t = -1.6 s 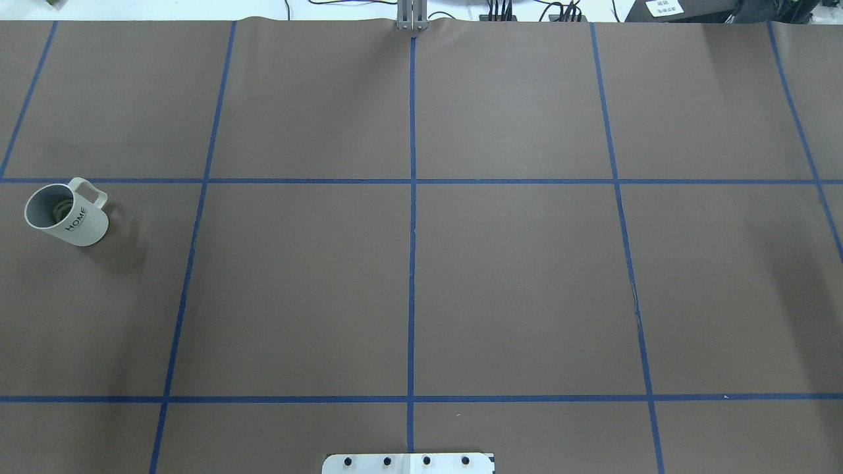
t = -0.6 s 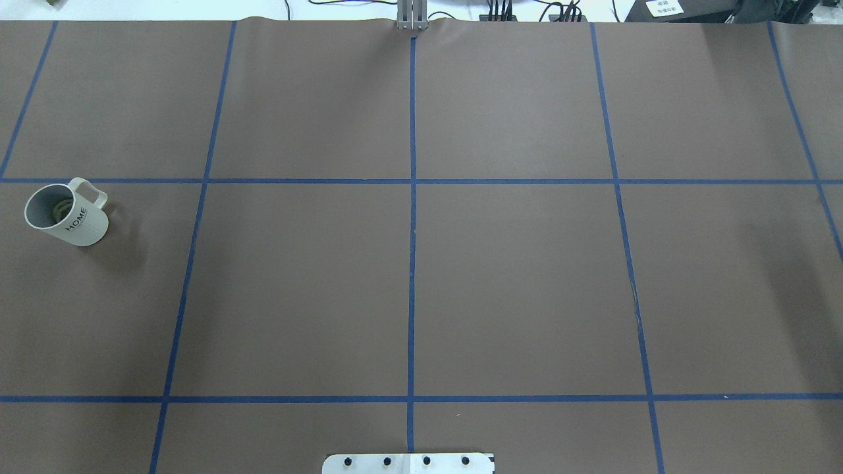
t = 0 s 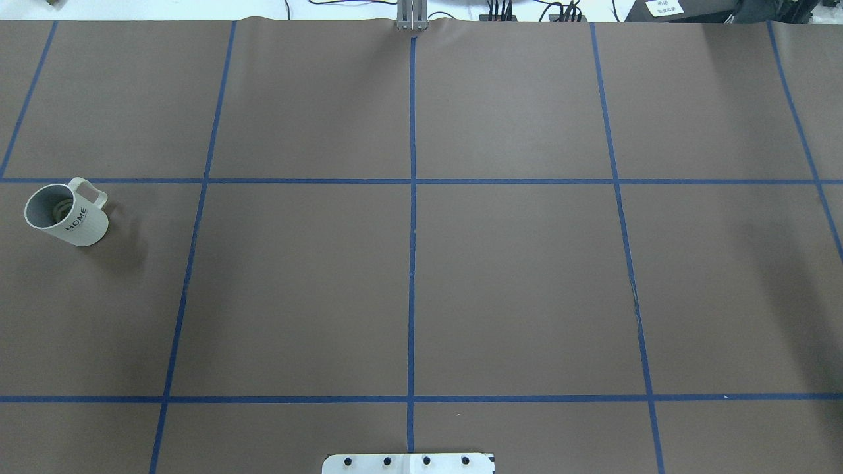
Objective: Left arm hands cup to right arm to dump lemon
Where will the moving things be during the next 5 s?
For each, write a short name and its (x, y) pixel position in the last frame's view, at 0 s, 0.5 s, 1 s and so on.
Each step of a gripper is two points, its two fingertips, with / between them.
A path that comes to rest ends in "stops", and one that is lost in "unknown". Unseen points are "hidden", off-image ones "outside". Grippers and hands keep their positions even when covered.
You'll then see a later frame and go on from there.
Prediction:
white HOME mug: (69, 213) (69, 213) (69, 213) (69, 213) (69, 213) (69, 213) (69, 213) (88, 197) (124, 167) (188, 112) (279, 85)
yellow-green lemon: (65, 212) (65, 212) (65, 212) (65, 212) (65, 212) (65, 212) (65, 212) (83, 196) (119, 166) hidden hidden
robot's left gripper: outside outside outside outside/(9, 171) outside/(47, 193) (17, 203)/(39, 206) (29, 204)/(31, 205) (41, 200)/(42, 201) (76, 167)/(77, 167) (145, 104)/(147, 104) (237, 80)/(239, 79)
robot's right gripper: outside outside outside (784, 166)/(830, 154) (760, 172)/(807, 160) (759, 172)/(806, 160) (759, 172)/(806, 160) (750, 161)/(796, 147) (699, 123)/(738, 99) (619, 115)/(654, 82) (516, 125)/(551, 81)

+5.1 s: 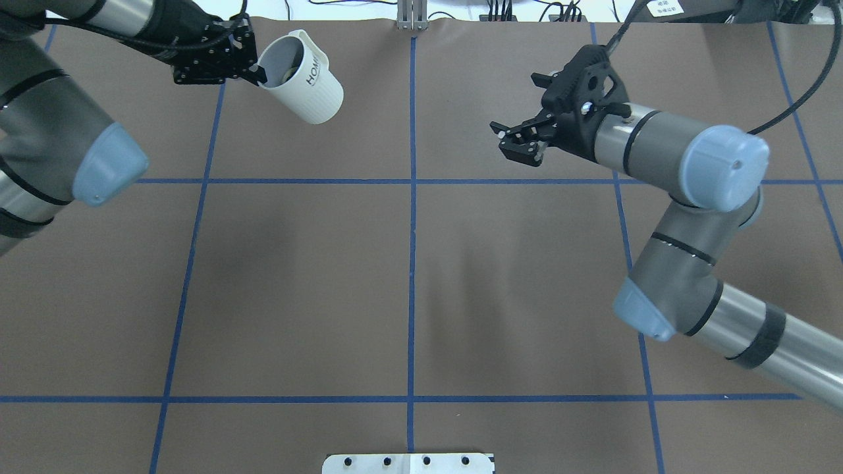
white HOME mug: (302, 79) (337, 72) (372, 65) (407, 71) (430, 88) (444, 99) (455, 107) (458, 109) stops
yellow-green lemon: hidden hidden hidden (411, 86) (419, 92) (431, 104) (440, 112) (444, 113) (446, 116) stops
robot's left gripper: (261, 78)/(262, 77) (321, 71)/(322, 69) (351, 70)/(352, 69) (379, 89)/(380, 87) (394, 100)/(395, 99) (406, 111)/(407, 109) (413, 121)/(414, 120) (418, 125)/(419, 124) (423, 124)/(425, 122) stops
robot's right gripper: (493, 125)/(530, 81) (441, 130)/(486, 88) (440, 125)/(488, 84) (433, 128)/(481, 87) (432, 133)/(479, 91) stops

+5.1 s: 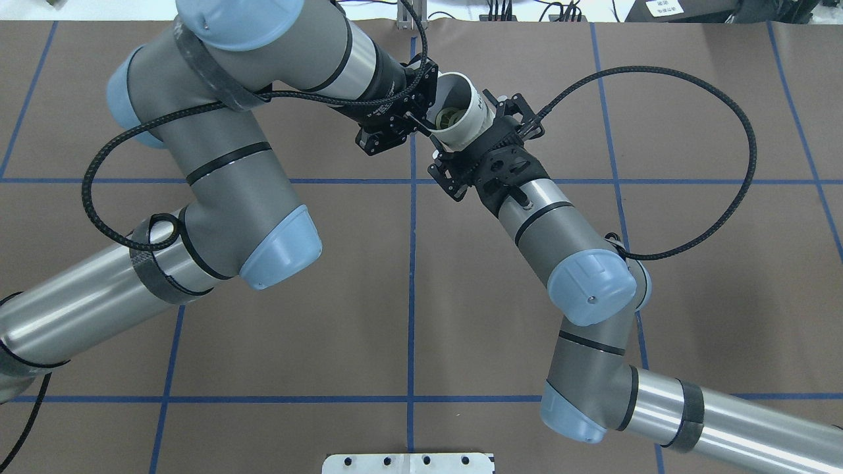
white HOME mug: (461, 113) (462, 115) (460, 117) (458, 120) (468, 111) (505, 93) (588, 85) (715, 110) (796, 153) (840, 192) hidden
yellow-green lemon: (449, 120) (453, 123) (455, 126) (456, 129) (467, 121) (503, 104) (543, 91) hidden hidden hidden hidden
robot's left gripper: (426, 128)/(427, 126) (431, 132)/(432, 131) (434, 136)/(435, 134) (414, 152)/(447, 115) (334, 144)/(387, 100) (221, 124)/(277, 98) (166, 121)/(225, 111) (119, 124)/(178, 125) stops
robot's right gripper: (435, 136)/(483, 95) (437, 135)/(486, 95) (436, 135)/(483, 96) (435, 138)/(478, 102) (439, 132)/(484, 98) (481, 103)/(532, 76) (572, 97)/(628, 77) (674, 121)/(727, 107) (774, 158)/(812, 154) outside outside

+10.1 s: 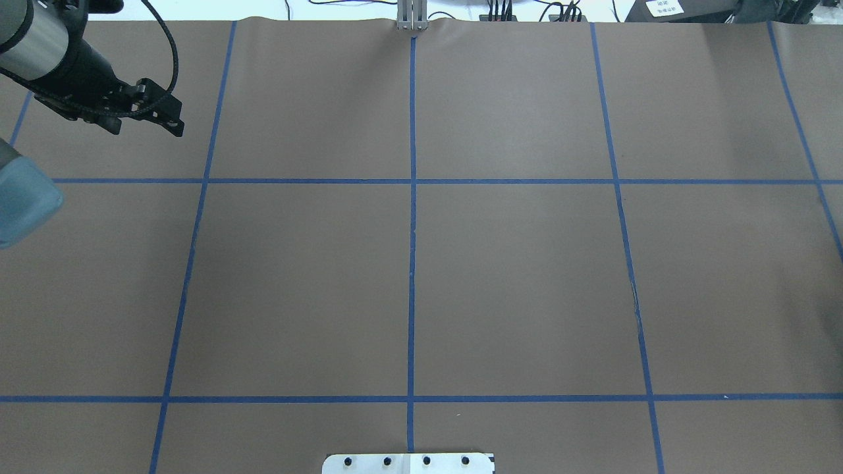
white HOME mug: hidden hidden (771, 57) (640, 65) (548, 76) (506, 83) (449, 86) (422, 93) (413, 93) stops
robot's left gripper: (122, 128)/(179, 131) (125, 127)/(182, 130) (130, 124)/(187, 125) (184, 118)/(242, 108) (260, 114)/(311, 92) (317, 107)/(366, 77) (338, 106)/(387, 70) (354, 103)/(398, 67) (364, 106)/(401, 76) (375, 114)/(406, 90) (383, 114)/(403, 99)
robot's right gripper: outside (838, 119)/outside (733, 80)/(769, 46) (603, 88)/(640, 58) (518, 99)/(556, 68) (470, 105)/(508, 70) (432, 106)/(470, 72) (406, 112)/(445, 79) (394, 113)/(436, 83) stops

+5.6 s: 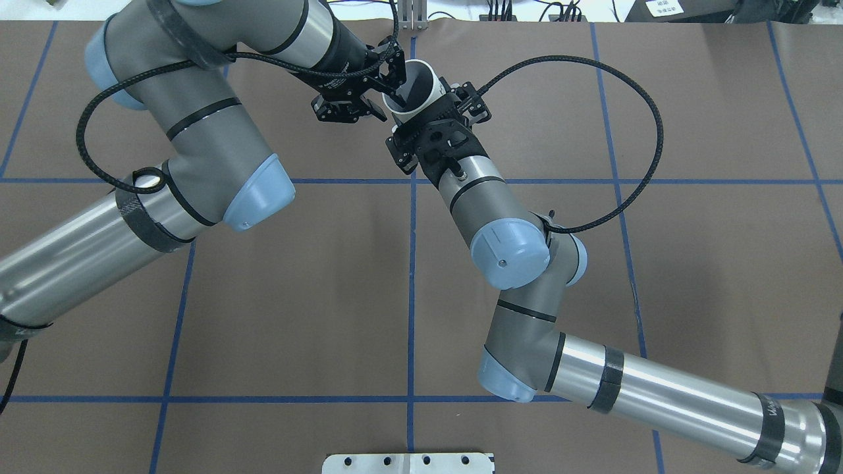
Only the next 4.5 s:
white HOME mug: (416, 95) (416, 95) (416, 95) (418, 96) (421, 98) (422, 100) (423, 100) (422, 98) (411, 93) (389, 92)
robot's left gripper: (383, 114)/(400, 102) (384, 114)/(398, 103) (390, 110)/(392, 108) (389, 110)/(391, 109) (389, 109)/(391, 108) (389, 109)/(391, 108) (389, 108)/(390, 107) (388, 107)/(390, 106) (377, 102)/(378, 101) (331, 98)/(333, 97)
robot's right gripper: (397, 113)/(439, 83) (397, 113)/(439, 82) (396, 113)/(438, 83) (396, 117)/(444, 83) (401, 125)/(450, 92) (406, 159)/(456, 127) (412, 191)/(465, 159) (428, 193)/(485, 163) (448, 173)/(506, 147) (485, 126)/(542, 103)

